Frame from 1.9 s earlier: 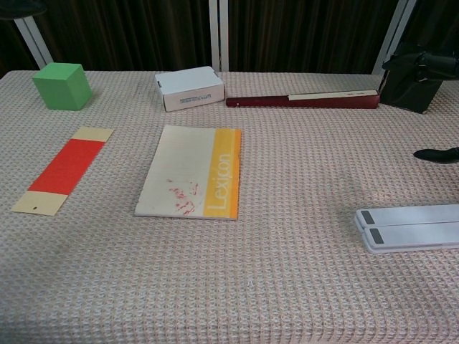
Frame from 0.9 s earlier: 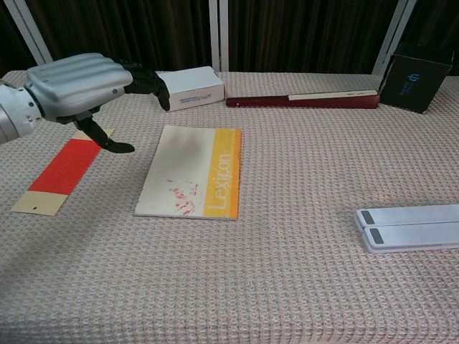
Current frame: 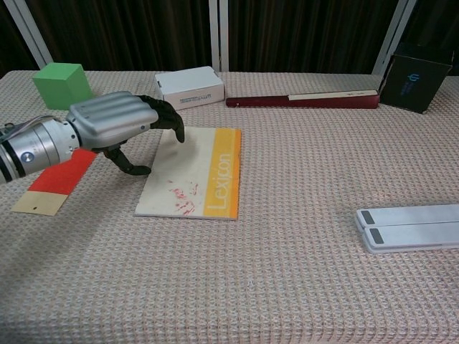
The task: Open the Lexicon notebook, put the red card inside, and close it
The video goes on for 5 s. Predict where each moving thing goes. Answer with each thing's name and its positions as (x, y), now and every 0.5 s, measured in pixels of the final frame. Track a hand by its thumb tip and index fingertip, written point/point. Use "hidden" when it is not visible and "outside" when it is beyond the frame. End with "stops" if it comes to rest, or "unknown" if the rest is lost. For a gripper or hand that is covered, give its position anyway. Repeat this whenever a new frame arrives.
Lexicon notebook: (194, 172) (194, 172) (215, 170) (230, 168) (238, 168) (186, 169) (139, 172) (166, 180) stops
left robot hand: (151, 171)/(182, 142) (148, 174)/(182, 144) (171, 169)/(201, 139) (193, 166)/(225, 136) (224, 148)/(240, 146) (186, 139)/(202, 145) (159, 148)/(185, 144) (220, 179)/(262, 141) (146, 135)/(180, 96) (67, 163)/(105, 135) (57, 178)/(94, 155)

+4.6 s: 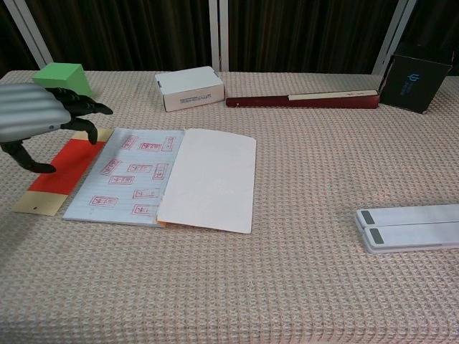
red card with tan ends: (66, 168) (66, 168) (66, 169) (66, 170) (57, 170) (49, 170) (49, 170) (49, 170) (48, 169) (53, 161) (83, 150)
left robot hand: (56, 170)/(94, 144) (57, 180)/(94, 158) (58, 184)/(92, 166) (64, 183)/(92, 169) (55, 178)/(85, 160) (30, 171)/(74, 147) (16, 172)/(71, 145) (21, 181)/(76, 156) (22, 182)/(77, 162) (29, 177)/(79, 156) (62, 166)/(110, 142)

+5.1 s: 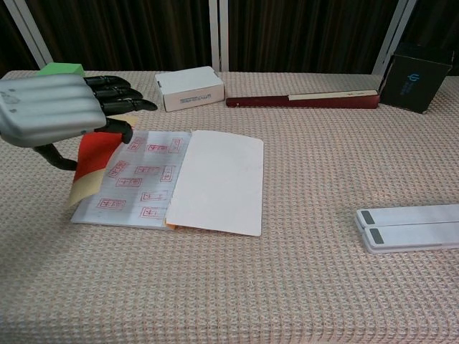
red card with tan ends: (98, 150) (148, 168) (153, 166) (143, 168) (146, 174) (147, 175) (147, 175) (147, 175) (162, 177) (166, 177) (166, 177)
left robot hand: (78, 166)/(125, 143) (128, 178)/(174, 159) (134, 176)/(179, 158) (120, 176)/(169, 158) (123, 179)/(174, 158) (125, 162)/(172, 131) (131, 159)/(173, 127) (133, 160)/(175, 131) (150, 160)/(193, 133) (154, 157)/(196, 121) (153, 204)/(204, 162)

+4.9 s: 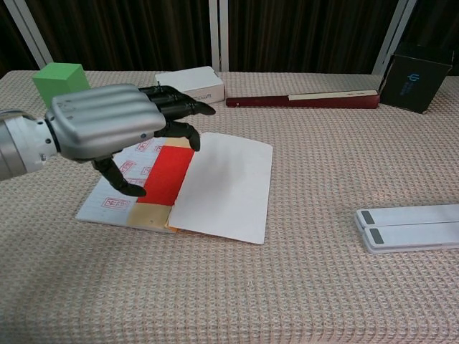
Lexicon notebook: (182, 185) (182, 185) (182, 184) (181, 180) (176, 163) (154, 143) (139, 138) (131, 131) (122, 125) (114, 130) (115, 139)
red card with tan ends: (166, 177) (166, 177) (166, 176) (165, 174) (160, 166) (149, 149) (146, 144) (141, 142) (133, 141) hidden hidden
left robot hand: (146, 193)/(196, 151) (178, 247)/(234, 204) (199, 240)/(246, 201) (216, 230)/(255, 194) (210, 202)/(242, 170) (181, 172)/(203, 135) (160, 154)/(176, 113) (136, 154)/(143, 109) (108, 151)/(112, 106) (71, 147)/(74, 109) outside

